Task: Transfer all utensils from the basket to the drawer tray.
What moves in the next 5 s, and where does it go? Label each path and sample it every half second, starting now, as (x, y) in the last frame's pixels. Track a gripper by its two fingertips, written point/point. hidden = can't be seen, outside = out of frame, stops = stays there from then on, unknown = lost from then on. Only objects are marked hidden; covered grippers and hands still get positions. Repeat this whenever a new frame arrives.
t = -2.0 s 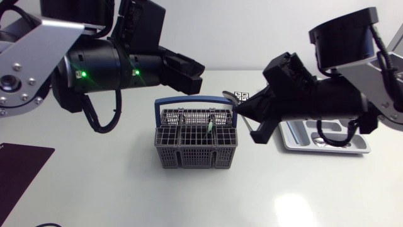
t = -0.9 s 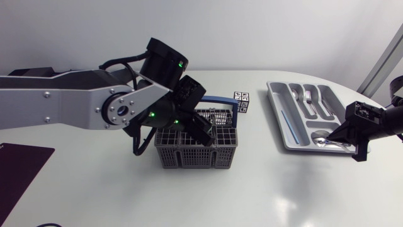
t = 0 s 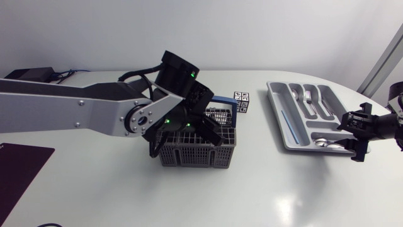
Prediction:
light green plastic spoon: hidden hidden hidden hidden hidden (209, 117) (212, 122) (218, 138) (220, 144) (253, 138) (294, 130)
robot's left gripper: (209, 118)/(221, 126) (208, 120)/(215, 126) (212, 124)/(214, 125) (215, 122)/(215, 122) (215, 115)/(215, 115) (214, 104)/(214, 104) (213, 104)/(213, 104) (222, 126)/(222, 126) (223, 129)/(223, 129) (220, 113)/(227, 119) (169, 71)/(181, 74)
robot's right gripper: (334, 145)/(337, 131) (325, 146)/(331, 125) (323, 148)/(329, 126) (321, 151)/(327, 129) (312, 152)/(318, 130) (297, 149)/(305, 123) (251, 142)/(260, 111) (220, 160)/(225, 133) (212, 152)/(213, 144) (220, 151)/(220, 151) (287, 131)/(288, 131)

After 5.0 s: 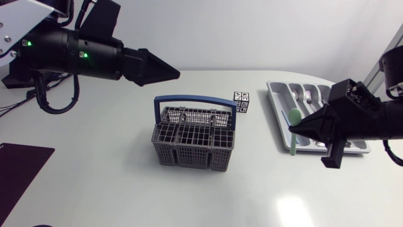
light green plastic spoon: (294, 130) (349, 130) (348, 134) (334, 141) hidden (334, 141) (334, 141) hidden hidden (334, 141) (334, 141)
robot's left gripper: (169, 71)/(181, 74) (145, 96)/(157, 103) (135, 108)/(147, 115) (131, 112)/(143, 119) (140, 125)/(152, 133) (145, 132)/(156, 141) (146, 132)/(157, 142) (128, 122)/(145, 133) (79, 99)/(108, 113) (57, 104)/(92, 118) (52, 126)/(89, 134)
robot's right gripper: (287, 131)/(288, 131) (335, 127)/(335, 127) (338, 136)/(338, 135) (322, 144)/(336, 121) (259, 149)/(274, 123) (235, 145)/(249, 122) (236, 142)/(250, 119) (247, 142)/(263, 119) (288, 123)/(316, 100) (324, 118)/(367, 100) (319, 134)/(359, 127)

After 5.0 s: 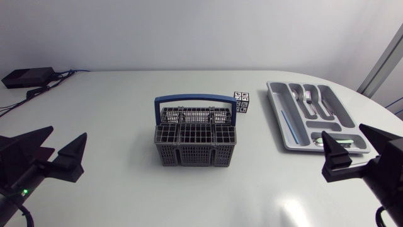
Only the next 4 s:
robot's left gripper: (52, 126)/(89, 134) (50, 138)/(85, 140) stops
robot's right gripper: (319, 134)/(359, 127) (317, 141)/(353, 140) stops

